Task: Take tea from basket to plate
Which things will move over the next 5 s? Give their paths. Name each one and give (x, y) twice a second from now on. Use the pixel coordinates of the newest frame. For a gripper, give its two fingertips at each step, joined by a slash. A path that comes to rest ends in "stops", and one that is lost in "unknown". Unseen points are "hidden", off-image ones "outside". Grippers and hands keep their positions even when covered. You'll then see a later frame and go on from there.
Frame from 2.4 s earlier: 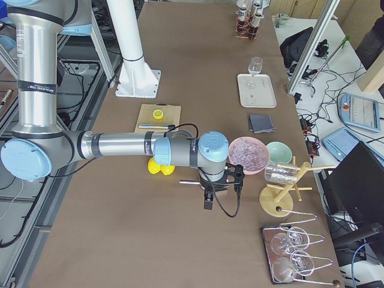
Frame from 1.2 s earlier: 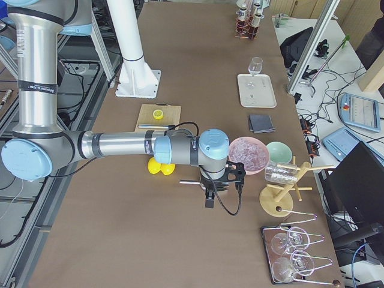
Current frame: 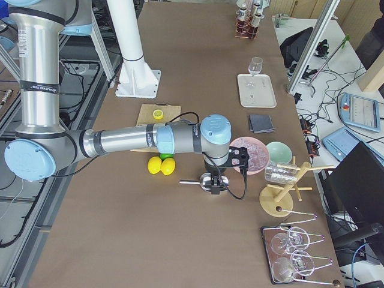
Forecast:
tea bottle with white cap: (254, 25) (249, 25) (244, 25) (237, 34) (230, 47) (223, 61) (218, 66) (215, 67) (212, 68) (212, 70) (211, 71)
copper wire basket: (248, 23) (242, 24) (236, 24) (229, 32) (221, 45) (213, 57) (209, 62) (207, 63) (206, 65) (206, 67) (205, 68)
tea bottle with white cap: (241, 20) (235, 20) (230, 19) (223, 27) (215, 41) (207, 55) (203, 61) (201, 62) (200, 64) stops
tea bottle with white cap: (253, 17) (248, 17) (243, 17) (236, 24) (229, 37) (221, 49) (218, 54) (215, 55) (213, 56) (213, 59) (211, 59)
robot's left gripper: outside outside outside (234, 3)/(237, 2) (225, 14)/(228, 14) (216, 30)/(220, 29) (211, 40)/(215, 39) (209, 42)/(213, 41) (209, 42)/(213, 42) stops
robot's right gripper: (217, 166)/(217, 187) (225, 143)/(229, 162) (229, 123)/(238, 140) (226, 113)/(239, 125) (229, 107)/(245, 115) (221, 90)/(238, 94) (222, 74)/(239, 78) (221, 69)/(238, 71) (220, 67)/(236, 69) (219, 68)/(235, 71) (215, 68)/(231, 70)

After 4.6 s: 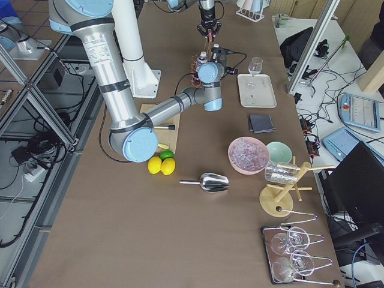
tea bottle with white cap: (212, 71) (211, 71) (210, 72) (210, 73) (210, 73) (210, 73) (211, 72) (212, 71) (215, 65) (220, 58) (232, 49)
robot's right gripper: (218, 68)/(233, 71) (215, 67)/(231, 70) (211, 64)/(226, 66) (206, 60)/(220, 63) (206, 60)/(219, 64) (209, 61)/(220, 64) (210, 61)/(220, 64) (214, 59)/(219, 61) (218, 51)/(223, 53) (226, 33)/(231, 36) (248, 30)/(253, 33)

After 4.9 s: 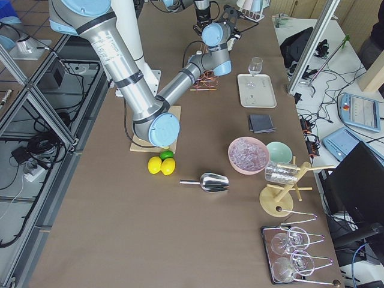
tea bottle with white cap: (229, 46) (244, 62) (260, 79) (256, 85) (253, 88) stops
copper wire basket: (204, 70) (211, 59) (217, 48) (227, 37) (238, 28) (246, 23) (248, 22) (250, 20) (252, 20) (254, 21) (254, 22)
tea bottle with white cap: (197, 67) (204, 56) (211, 46) (221, 34) (233, 25) (241, 20) (243, 19) (246, 17) (247, 18) stops
tea bottle with white cap: hidden hidden (226, 38) (234, 30) (245, 22) (251, 17) (254, 16) (256, 15) (258, 16) (259, 18) (260, 19)
robot's left gripper: (205, 41)/(208, 40) (211, 30)/(215, 29) (219, 19)/(222, 19) (228, 10)/(232, 10) (242, 0)/outside outside outside outside outside outside outside
robot's right gripper: (242, 28)/(248, 31) (269, 44)/(274, 47) (267, 61)/(272, 63) (257, 69)/(262, 71) (255, 71)/(260, 73) (252, 68)/(264, 73) (252, 67)/(265, 73) (255, 75)/(267, 83) (259, 92)/(271, 103) (249, 117)/(258, 132) (235, 148)/(236, 168)

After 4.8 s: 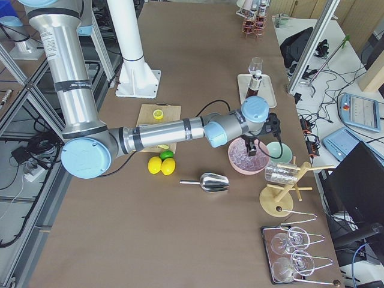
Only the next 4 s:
robot's left gripper: outside outside outside outside outside/(216, 4) (211, 1)/(212, 6) outside/(217, 4) outside/(215, 2) outside/(215, 0)
robot's right gripper: (245, 131)/(250, 150) (225, 164)/(222, 183) (207, 185)/(202, 205) (204, 189)/(199, 209) (205, 188)/(200, 208) (206, 187)/(201, 207) (207, 185)/(203, 205) stops

